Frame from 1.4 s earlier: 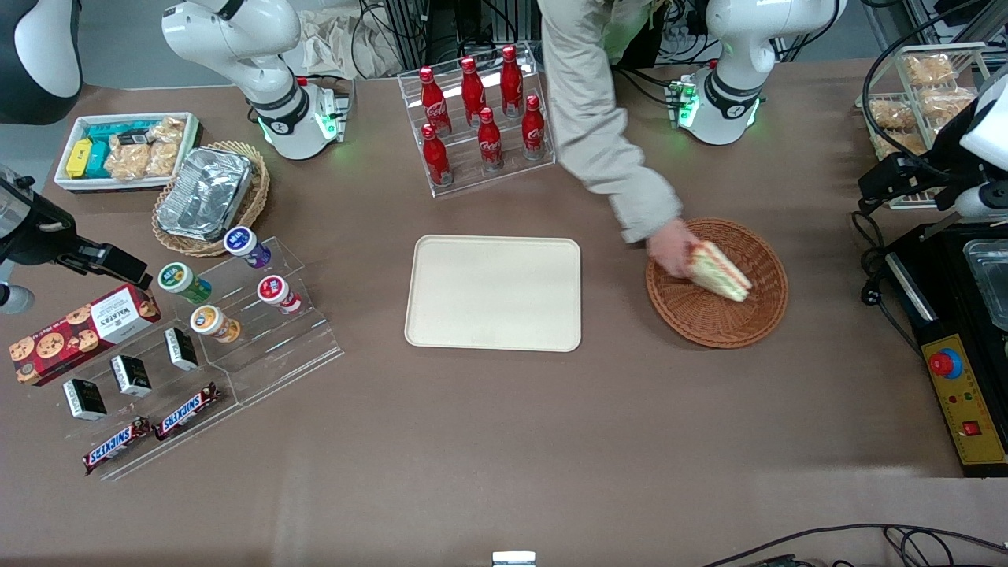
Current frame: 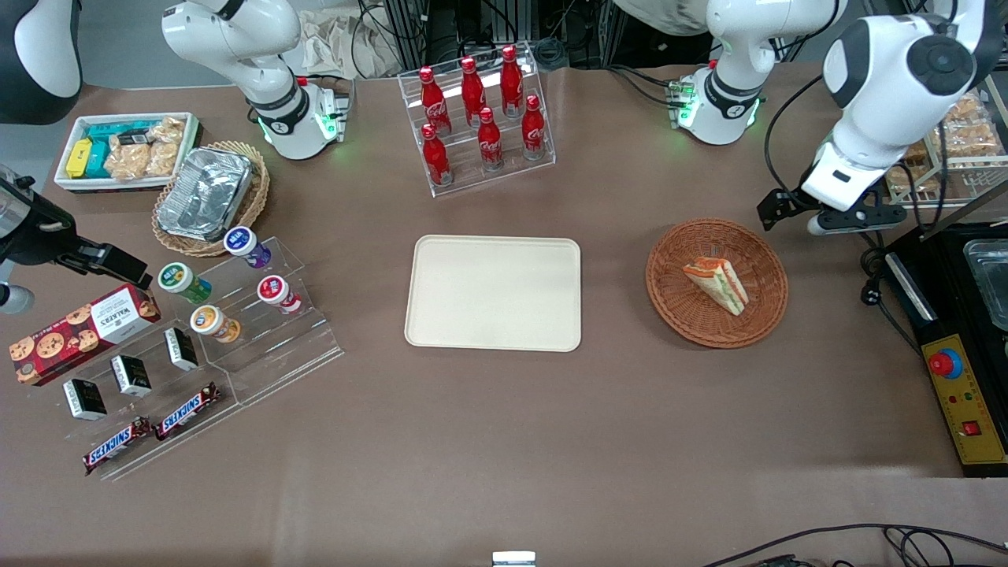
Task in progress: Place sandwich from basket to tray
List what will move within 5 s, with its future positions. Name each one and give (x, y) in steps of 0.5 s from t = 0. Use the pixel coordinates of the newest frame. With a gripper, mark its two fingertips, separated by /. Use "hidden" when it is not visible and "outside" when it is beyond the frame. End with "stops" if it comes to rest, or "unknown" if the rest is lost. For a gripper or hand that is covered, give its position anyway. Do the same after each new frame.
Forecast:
wrapped triangular sandwich: (718, 283) (718, 283) (718, 283) (718, 283) (719, 283) (740, 276) (787, 264) (796, 253) (745, 251) (678, 270) (612, 290)
gripper: (766, 227)/(815, 221) (742, 251)/(780, 230) (719, 282)/(751, 257) (701, 294)/(729, 268) (705, 289)/(719, 276) (732, 273)/(738, 266) (784, 255)/(791, 250) (794, 240)/(802, 236) (732, 230)/(741, 227) (641, 241)/(650, 240) (564, 266)/(573, 267)

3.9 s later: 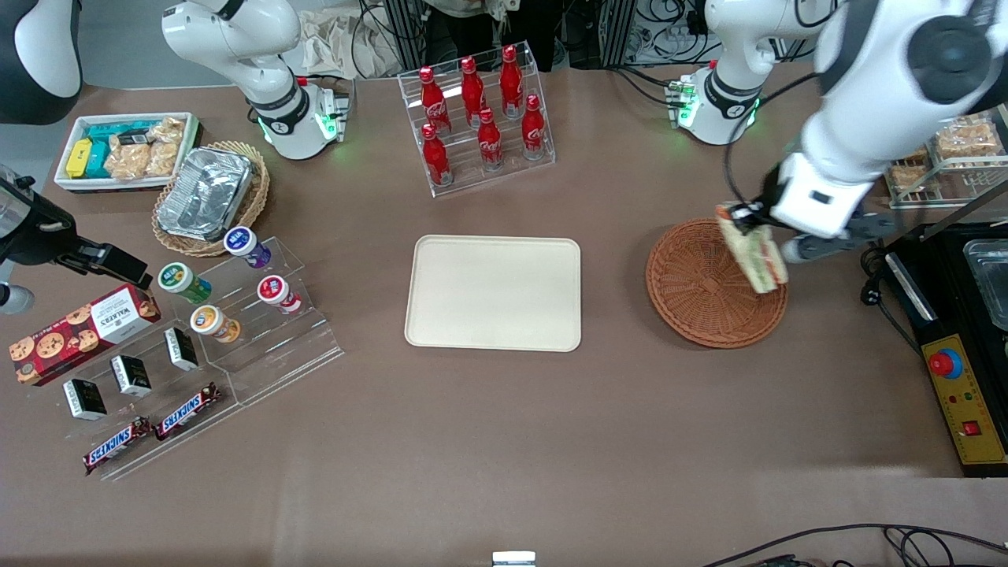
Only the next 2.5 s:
wrapped triangular sandwich: (753, 249) (687, 268) (621, 287) (557, 306) stops
gripper: (743, 231)/(752, 228) (654, 238)/(663, 236) (569, 264)/(577, 265) (548, 278)/(555, 279) (542, 284)/(560, 287) (549, 290)/(593, 292)

